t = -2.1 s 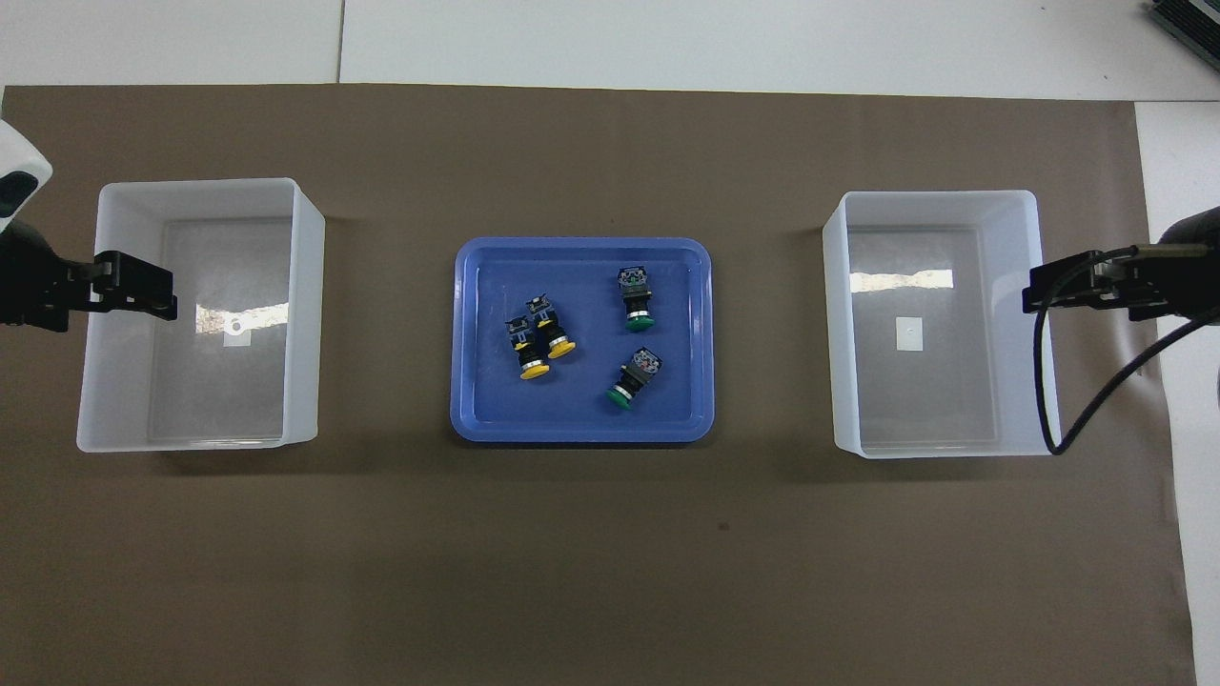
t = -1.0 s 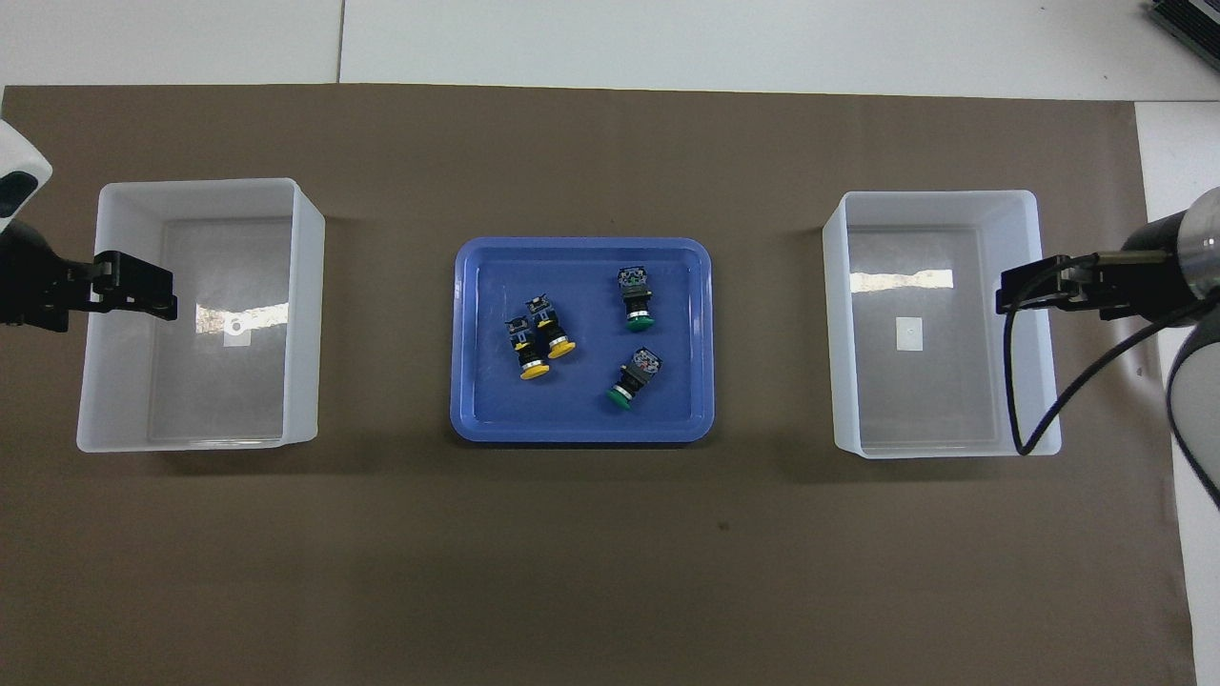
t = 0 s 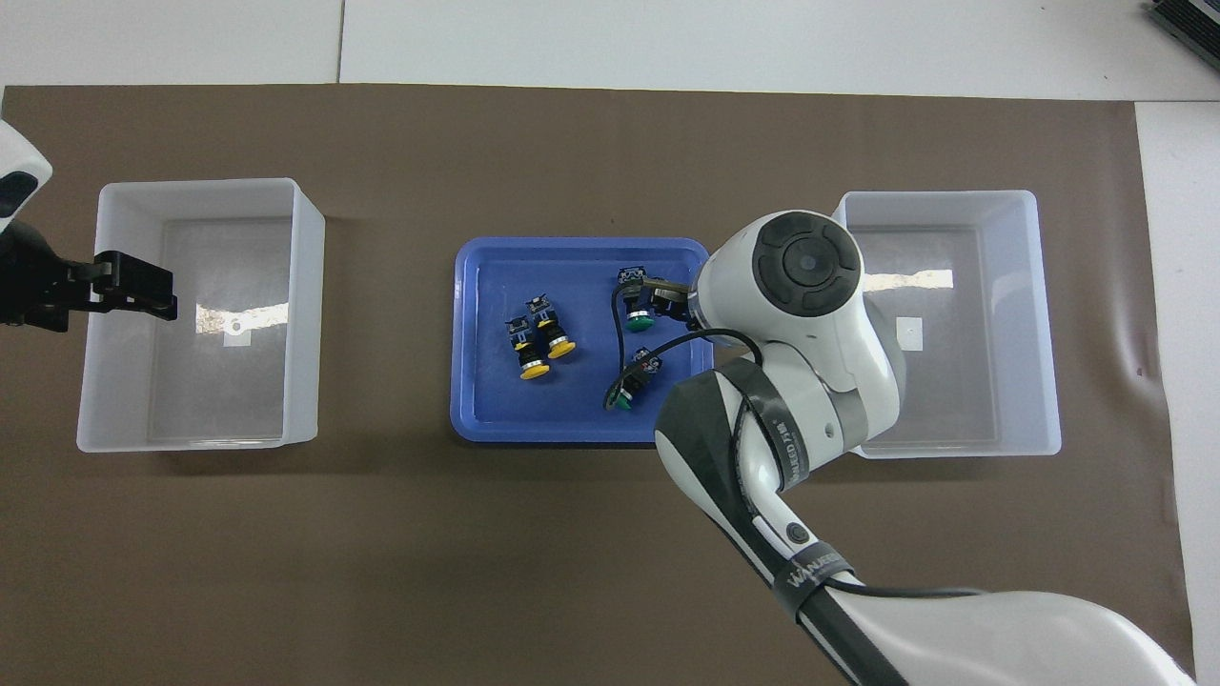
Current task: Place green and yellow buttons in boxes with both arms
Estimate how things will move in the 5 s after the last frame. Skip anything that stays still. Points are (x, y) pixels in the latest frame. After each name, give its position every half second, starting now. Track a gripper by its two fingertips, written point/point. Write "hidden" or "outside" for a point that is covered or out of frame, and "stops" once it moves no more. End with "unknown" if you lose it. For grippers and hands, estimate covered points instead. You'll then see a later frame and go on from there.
green push button: (635, 377) (635, 377) (635, 377) (635, 377) (728, 343) (863, 302) (923, 294) (919, 311) (921, 313) hidden (921, 313)
robot's left gripper: (164, 307)/(60, 319) (164, 307)/(60, 319) (164, 307)/(60, 319) (164, 307)/(60, 319) (164, 307)/(60, 319) (189, 297)/(87, 306) (354, 311)/(268, 324) (458, 303)/(384, 318) (508, 317)/(442, 330) (544, 332)/(483, 347) (534, 348)/(490, 360)
robot's right gripper: (737, 325)/(666, 307) (685, 370)/(623, 339) (673, 386)/(613, 357) (653, 381)/(626, 368) (705, 345)/(673, 331) (894, 286)/(858, 282) (946, 287)/(914, 288) (948, 302)/(902, 302) (965, 273)/(893, 277) (876, 263)/(805, 271) (754, 270)/(689, 288)

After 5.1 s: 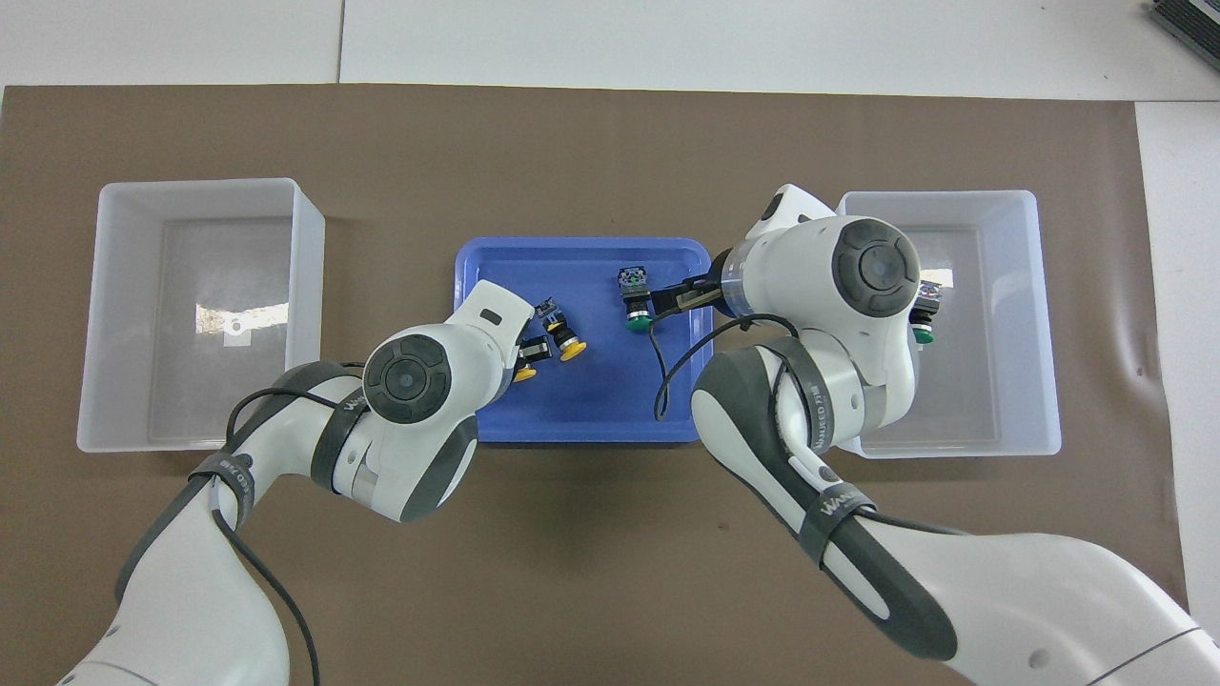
green push button: (635, 299) (635, 299) (641, 295) (701, 279) (862, 279) (884, 315) (881, 345) stops
yellow push button: (520, 351) (503, 326) (314, 261) (200, 279) (231, 322) (233, 324) hidden hidden (233, 324) stops
yellow push button: (560, 330) (560, 330) (560, 330) (560, 330) (560, 330) (560, 330) (560, 330) (560, 330) (560, 330) (562, 330) (502, 299)
robot's left gripper: (531, 348)/(493, 359) (510, 321)/(489, 329) (309, 249)/(283, 259) (212, 288)/(186, 291) (249, 316)/(207, 319) (226, 263)/(152, 272) (432, 267)/(370, 302) (551, 285)/(505, 327) (569, 302)/(529, 339) (576, 324)/(557, 340) (557, 310)/(540, 326)
robot's right gripper: (730, 277)/(667, 296) (665, 311)/(610, 334) (650, 320)/(624, 328) (703, 297)/(674, 303) (884, 303)/(855, 312) (909, 341)/(883, 351) (919, 345)/(873, 363) (965, 291)/(897, 314) (944, 307)/(862, 314) (1024, 301)/(925, 302) (1096, 315)/(989, 311)

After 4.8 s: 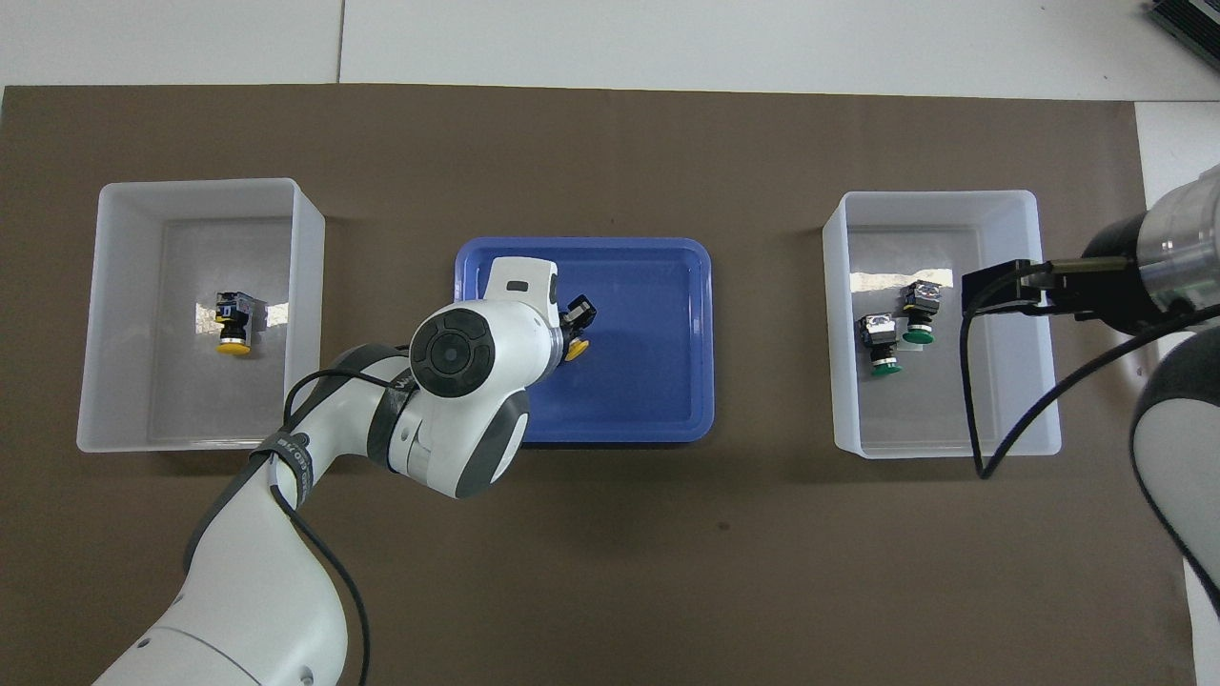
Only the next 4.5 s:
yellow push button: (564, 332) (437, 264) (256, 244) (162, 293) (174, 319) stops
robot's left gripper: (575, 325)/(558, 340) (472, 258)/(453, 275) (266, 239)/(241, 251) (164, 294)/(140, 299) (169, 313)/(134, 319) (142, 296)/(71, 301) (125, 303)/(32, 303) (183, 338)/(75, 331) (133, 344)/(19, 340) (135, 342)/(23, 338)
robot's right gripper: (1078, 307)/(972, 304) (1095, 315)/(989, 312) (1102, 312)/(995, 313) (1118, 310)/(1011, 312) stops

